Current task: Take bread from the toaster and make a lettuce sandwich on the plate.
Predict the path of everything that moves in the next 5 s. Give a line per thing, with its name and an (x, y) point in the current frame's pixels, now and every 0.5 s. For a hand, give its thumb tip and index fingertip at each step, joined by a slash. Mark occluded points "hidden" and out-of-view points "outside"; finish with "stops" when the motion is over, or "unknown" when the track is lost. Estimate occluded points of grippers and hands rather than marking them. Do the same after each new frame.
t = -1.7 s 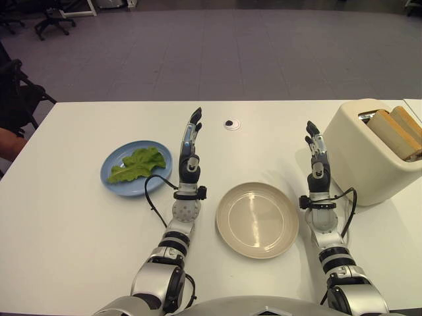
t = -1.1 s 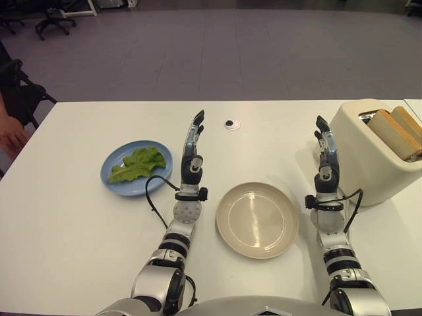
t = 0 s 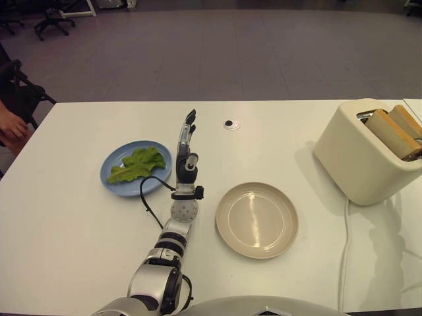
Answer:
white bread slice: (402, 129) (377, 122) (351, 115) (265, 205) (260, 220) (255, 234) stops
green lettuce leaf: (138, 165) (138, 165) (138, 165) (138, 165) (138, 165) (138, 165) (138, 165) (139, 162) (198, 171) (241, 216) (248, 231)
beige plate: (257, 220) (257, 220) (257, 220) (257, 221) (256, 229) (255, 237) stops
left robot hand: (193, 158)/(194, 109) (192, 158)/(193, 109) (191, 158)/(192, 109) (190, 154)/(189, 107) (175, 161)/(166, 118) (159, 169)/(143, 129) (154, 176)/(138, 149) (146, 167)/(142, 152) (194, 178)/(203, 163) (234, 224)/(248, 212) (247, 247)/(261, 205)
right robot hand: outside outside (368, 109)/(378, 97) (278, 189)/(277, 173) (286, 193)/(277, 162) (293, 197)/(278, 151) (286, 203)/(270, 161) (282, 204)/(268, 164) (291, 193)/(279, 152) (302, 184)/(292, 143) (338, 170)/(338, 114)
human hand: (28, 128)/(24, 136) (28, 127)/(25, 136) (28, 127)/(25, 135) (27, 127)/(24, 136) (28, 127)/(25, 136) (29, 127)/(26, 136) (28, 124)/(23, 133) (14, 126)/(9, 133) (10, 131)/(6, 138) (12, 130)/(8, 137) (14, 124)/(10, 132)

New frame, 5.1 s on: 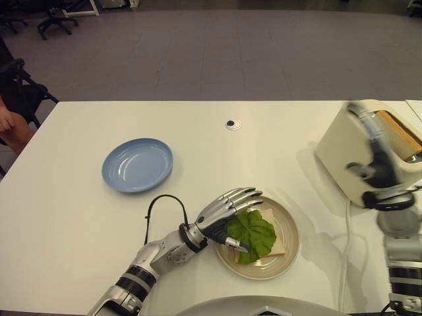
white bread slice: (255, 234) (255, 234) (255, 234) (255, 234) (255, 234) hidden hidden (251, 200) (251, 200) (250, 179) (250, 158)
white bread slice: (390, 138) (399, 117) (407, 96) (415, 76) (275, 205) (254, 234) (253, 220) (253, 204) (252, 196) (251, 174) (250, 152)
green lettuce leaf: (248, 232) (248, 232) (248, 232) (248, 232) (246, 235) (243, 233) (244, 216) (243, 203) (241, 198) (241, 177) (241, 156)
beige plate: (255, 237) (255, 237) (255, 237) (255, 237) (255, 240) (253, 237) (255, 222) (253, 209) (251, 203) (250, 180) (250, 157)
left robot hand: (249, 250)/(262, 201) (228, 231)/(236, 179) (208, 211)/(209, 158) (187, 192)/(182, 137) (189, 193)/(189, 136) (211, 234)/(226, 183) (245, 284)/(272, 248) (248, 258)/(268, 225) (240, 271)/(249, 254) (235, 239)/(238, 234) (210, 191)/(223, 160)
right robot hand: (347, 167)/(349, 107) outside outside outside (291, 193)/(295, 176) (265, 217)/(265, 203) (267, 211)/(266, 194) (291, 198)/(279, 160) (282, 252)/(272, 225) (264, 246)/(260, 236) (286, 182)/(276, 155)

